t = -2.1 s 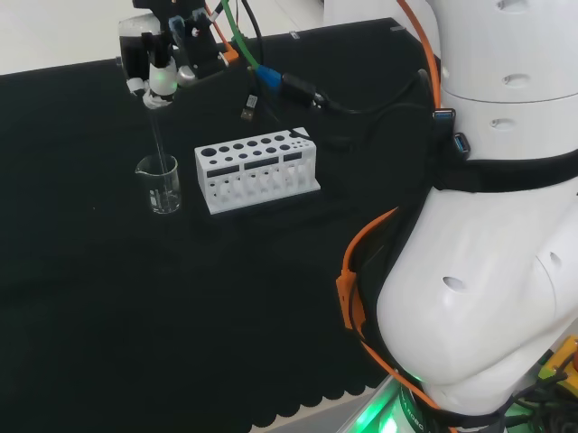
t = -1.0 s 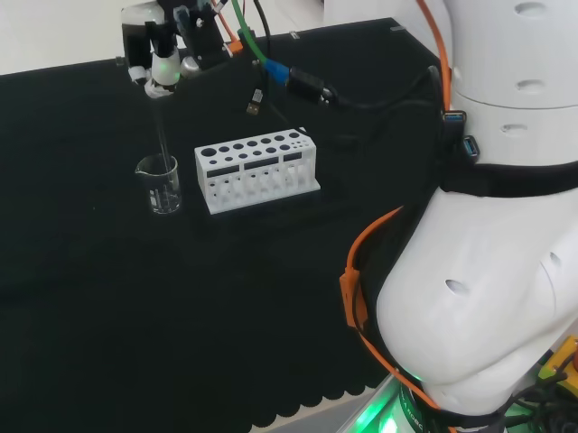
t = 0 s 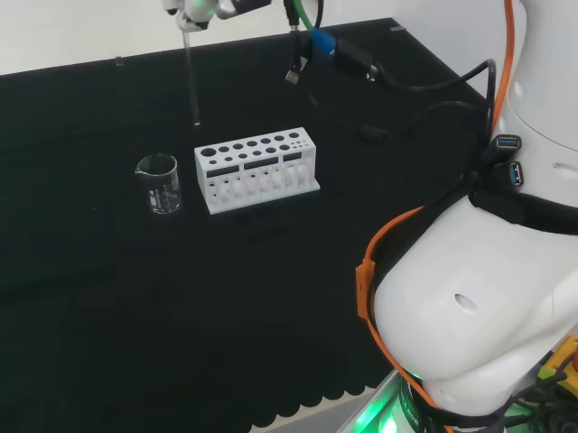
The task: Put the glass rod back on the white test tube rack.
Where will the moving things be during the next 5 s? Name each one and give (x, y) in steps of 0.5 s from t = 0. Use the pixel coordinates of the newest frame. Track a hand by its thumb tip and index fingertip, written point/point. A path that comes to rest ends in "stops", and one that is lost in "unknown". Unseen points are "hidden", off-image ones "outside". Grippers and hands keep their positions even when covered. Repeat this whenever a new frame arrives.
glass rod: (191, 69) (241, 59) (274, 56) (293, 62) (307, 72) (310, 74) (305, 72) (299, 74) (294, 80) (290, 85) (290, 89)
five-fingered robot hand: (188, 26)/(175, 14) (240, 15)/(230, 3) (275, 13)/(267, 2) (294, 20)/(286, 9) (310, 32)/(302, 20) (314, 34)/(305, 23) (308, 30)/(299, 20) (302, 33)/(293, 22) (297, 39)/(288, 28) (293, 45)/(284, 33) (292, 48)/(283, 37)

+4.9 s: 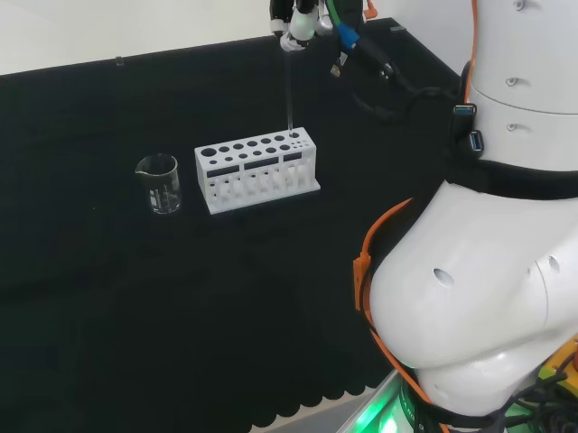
glass rod: (289, 87) (294, 97) (289, 102) (286, 106) (289, 110) (293, 113) (294, 113) (293, 112) (290, 118) stops
five-fingered robot hand: (290, 46)/(281, 35) (296, 56)/(287, 45) (290, 61)/(281, 51) (283, 66)/(273, 56) (287, 69)/(277, 59) (294, 71)/(284, 61) (296, 71)/(286, 62) (294, 70)/(284, 60) (290, 77)/(282, 67) (283, 78)/(277, 66) (267, 77)/(267, 49)

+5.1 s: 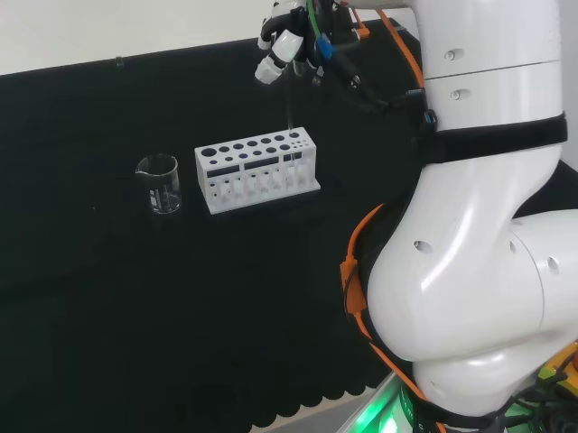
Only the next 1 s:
five-fingered robot hand: (264, 77)/(265, 45) (268, 67)/(271, 37) (277, 56)/(281, 28)

